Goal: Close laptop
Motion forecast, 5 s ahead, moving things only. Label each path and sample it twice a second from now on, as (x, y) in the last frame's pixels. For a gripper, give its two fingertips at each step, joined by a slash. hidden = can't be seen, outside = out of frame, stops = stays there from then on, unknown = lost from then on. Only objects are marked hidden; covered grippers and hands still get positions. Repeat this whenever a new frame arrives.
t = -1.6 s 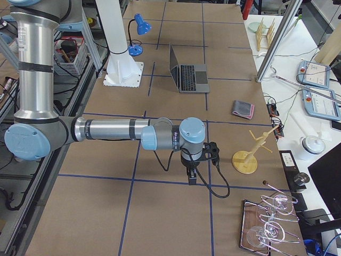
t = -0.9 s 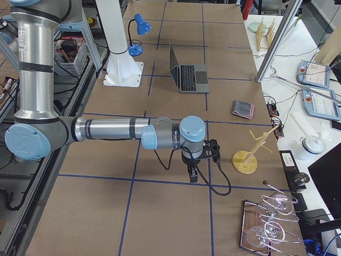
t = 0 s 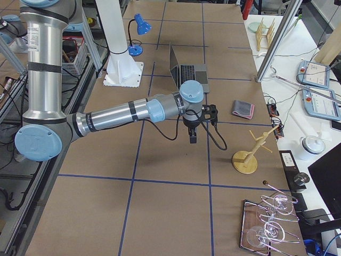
left gripper: (193, 143)/(193, 142) (183, 127)/(183, 125) (173, 110)/(173, 108) (164, 97)/(164, 95) (158, 89)/(158, 88) (152, 83)/(152, 82) (155, 81)/(156, 80) (158, 79)/(159, 78) (162, 77)/(162, 76) (167, 76)/(167, 75) (172, 75)/(173, 74)
right gripper: outside outside outside (175, 32)/(176, 31) (170, 37)/(171, 36) (165, 43)/(166, 42) (165, 43)/(166, 42) (165, 44)/(165, 43) (165, 45)/(166, 44) (169, 44)/(169, 43) (172, 44)/(173, 43)

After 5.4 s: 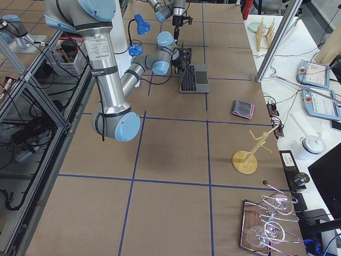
left gripper: (177, 74)/(177, 73) (183, 75)/(183, 74) (190, 78)/(190, 77) (194, 81)/(194, 80) (198, 84)/(198, 83) (201, 87)/(201, 86) (203, 90)/(204, 89) (207, 103)/(208, 102) (212, 124)/(213, 123) (204, 148)/(204, 146) (193, 172)/(193, 170)
right gripper: (175, 43)/(176, 42) (181, 44)/(181, 43) (189, 46)/(189, 45) (194, 50)/(194, 49) (197, 55)/(197, 53) (199, 59)/(199, 58) (201, 56)/(201, 54) (202, 42)/(202, 41) (204, 24)/(204, 23) outside outside

